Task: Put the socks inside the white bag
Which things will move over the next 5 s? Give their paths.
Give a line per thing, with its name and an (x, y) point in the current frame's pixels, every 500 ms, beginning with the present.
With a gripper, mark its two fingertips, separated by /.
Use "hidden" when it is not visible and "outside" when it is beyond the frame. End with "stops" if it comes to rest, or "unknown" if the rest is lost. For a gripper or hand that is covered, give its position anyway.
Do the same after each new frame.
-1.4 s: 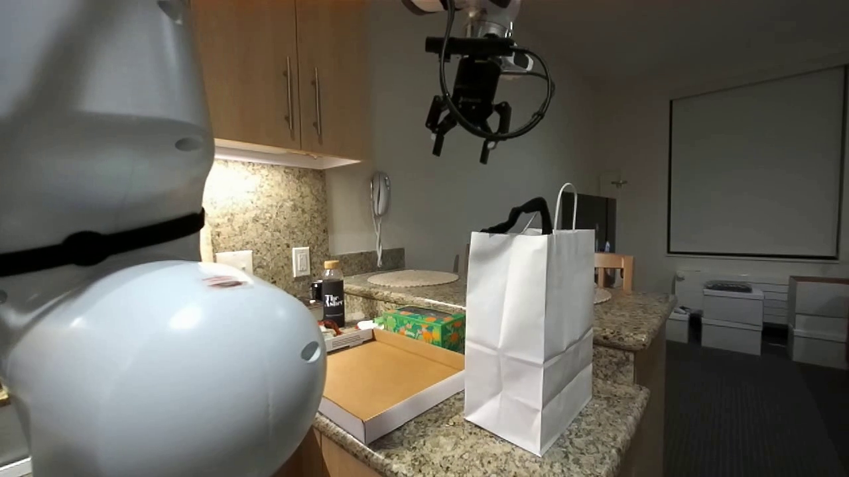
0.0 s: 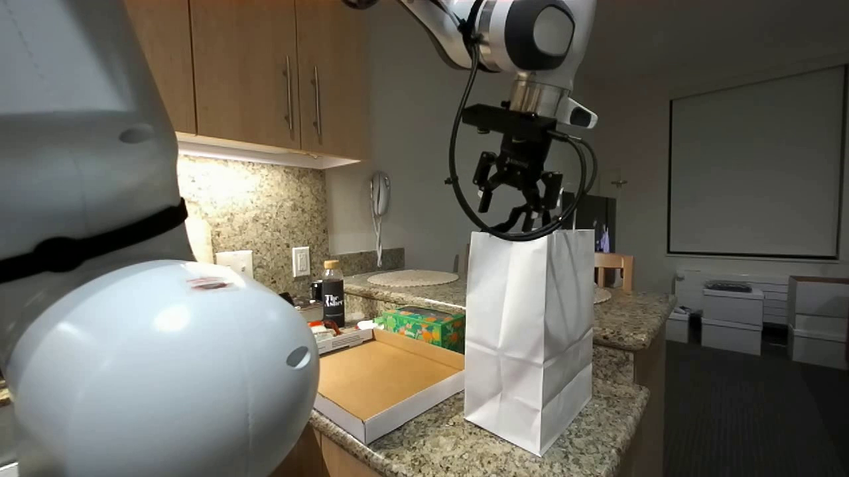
black socks: (523, 217) (521, 214) (512, 210) (504, 202) (503, 180) (519, 168) (532, 168) hidden hidden hidden hidden
gripper: (524, 231)/(484, 214) (509, 232)/(489, 222) (495, 223)/(493, 222) (488, 209)/(486, 208) (495, 171)/(493, 170) (511, 158)/(509, 157) (520, 164)/(519, 163) (527, 171)/(509, 159) (505, 151)/(463, 142) (401, 167)/(358, 167) (376, 200)/(338, 200)

